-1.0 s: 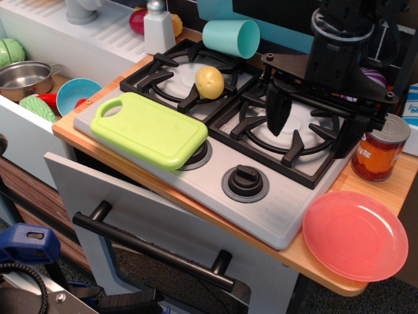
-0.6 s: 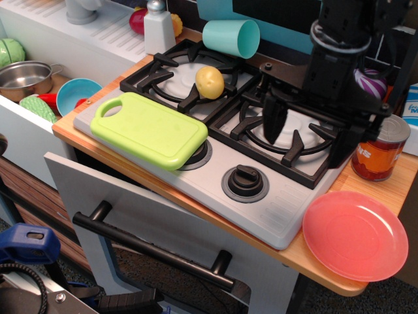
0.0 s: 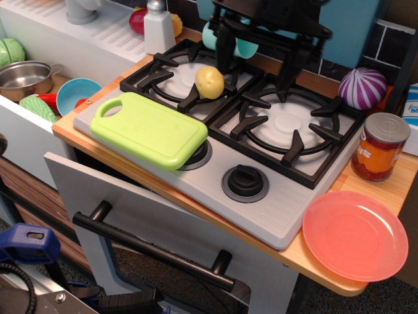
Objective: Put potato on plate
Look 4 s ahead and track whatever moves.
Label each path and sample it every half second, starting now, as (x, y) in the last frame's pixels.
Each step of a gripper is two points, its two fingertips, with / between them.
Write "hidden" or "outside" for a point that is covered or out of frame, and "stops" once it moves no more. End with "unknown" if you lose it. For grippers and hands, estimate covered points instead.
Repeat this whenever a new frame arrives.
yellow potato: (210, 82) (210, 82) (210, 82) (209, 82) (206, 79) (213, 79) (268, 111) (323, 143) (379, 175)
black robot gripper: (224, 72)/(283, 92) (189, 54)/(242, 66) (186, 65)/(236, 75) (183, 77)/(231, 86) (181, 98)/(225, 104) (195, 103)/(229, 105) (245, 134)/(284, 142) (294, 166)/(339, 179) (344, 198)/(394, 217)

